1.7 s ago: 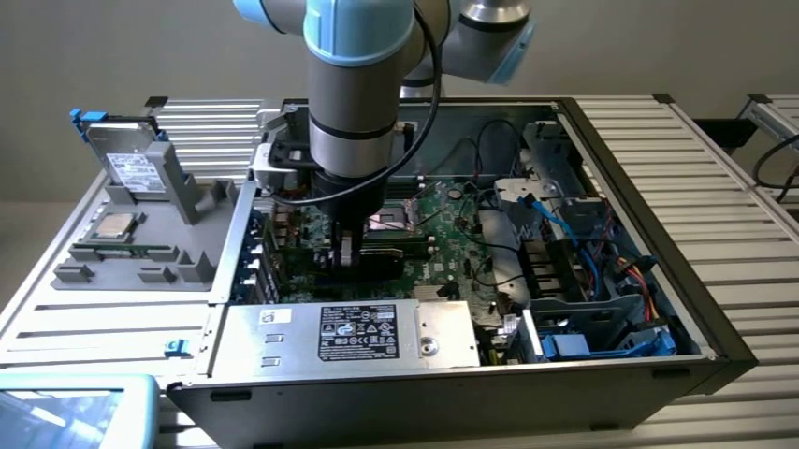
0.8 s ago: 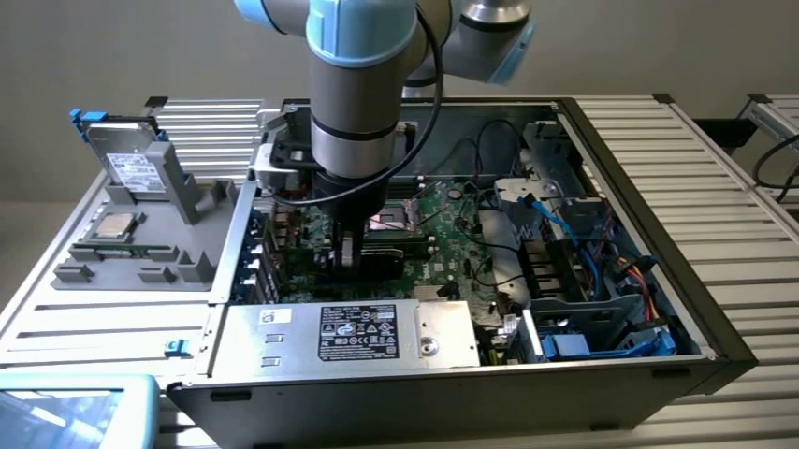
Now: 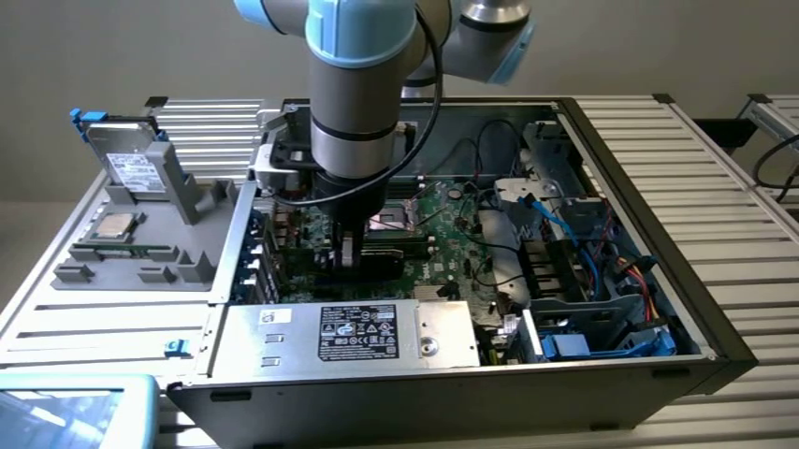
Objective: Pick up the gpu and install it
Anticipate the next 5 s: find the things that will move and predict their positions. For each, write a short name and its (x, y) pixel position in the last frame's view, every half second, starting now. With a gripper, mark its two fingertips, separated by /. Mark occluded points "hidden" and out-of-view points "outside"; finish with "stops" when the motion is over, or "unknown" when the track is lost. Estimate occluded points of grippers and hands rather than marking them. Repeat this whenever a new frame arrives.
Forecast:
gripper: (346, 265)/(346, 278) (347, 265)/(346, 278) (347, 265)/(346, 278) (347, 265)/(346, 278) (347, 265)/(346, 278) (345, 266)/(345, 278) (345, 265)/(345, 278) (345, 265)/(344, 278) (345, 262)/(344, 279) (344, 253)/(344, 271) (346, 243)/(345, 260)

